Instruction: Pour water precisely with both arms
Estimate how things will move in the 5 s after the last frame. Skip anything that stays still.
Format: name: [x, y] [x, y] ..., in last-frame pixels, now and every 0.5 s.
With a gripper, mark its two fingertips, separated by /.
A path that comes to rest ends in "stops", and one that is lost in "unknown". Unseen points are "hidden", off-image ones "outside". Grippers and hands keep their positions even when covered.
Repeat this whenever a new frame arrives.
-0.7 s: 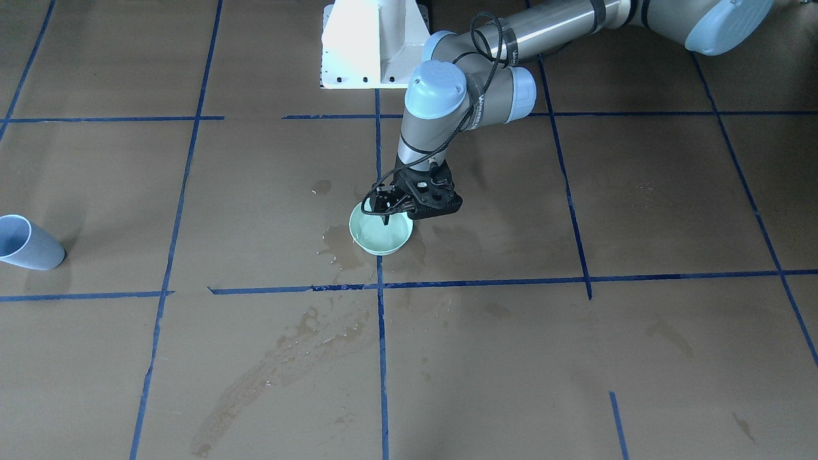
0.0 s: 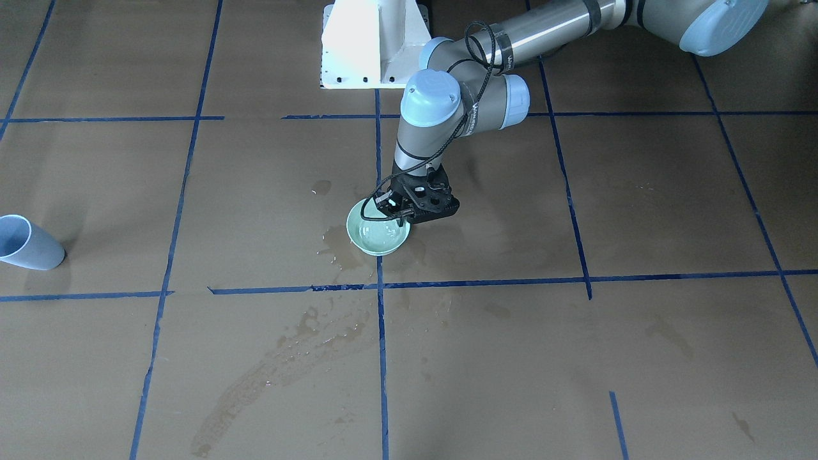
pale green bowl: [378, 226] [415, 230] [451, 233] [488, 236] [589, 229] [643, 223] [670, 219] [697, 215] [679, 213] [672, 212] [670, 213]
robot's left gripper: [406, 223]/[394, 225] [403, 226]/[402, 226] [434, 230]/[433, 230] [511, 240]/[510, 240] [610, 240]/[609, 240] [699, 225]/[698, 225] [726, 220]/[725, 220] [716, 224]/[715, 224] [694, 221]/[693, 221] [695, 224]/[683, 220] [718, 231]/[683, 219]

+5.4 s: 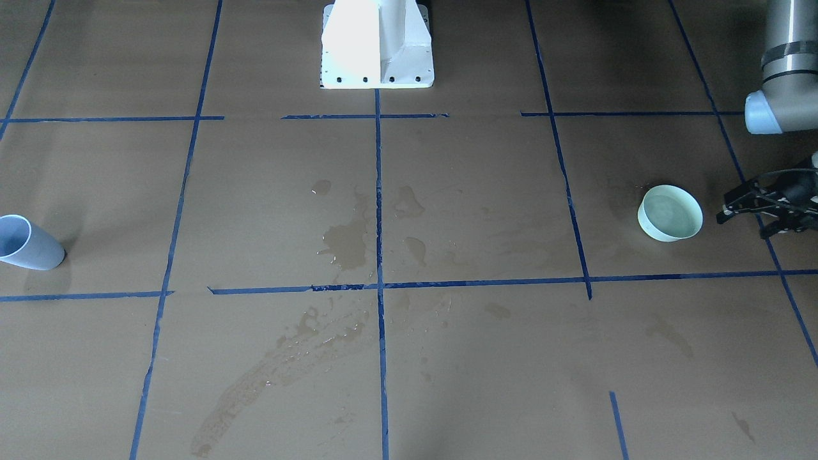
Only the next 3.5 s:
robot's left gripper: [756, 236]/[716, 222] outside/[776, 215] outside outside outside outside outside outside

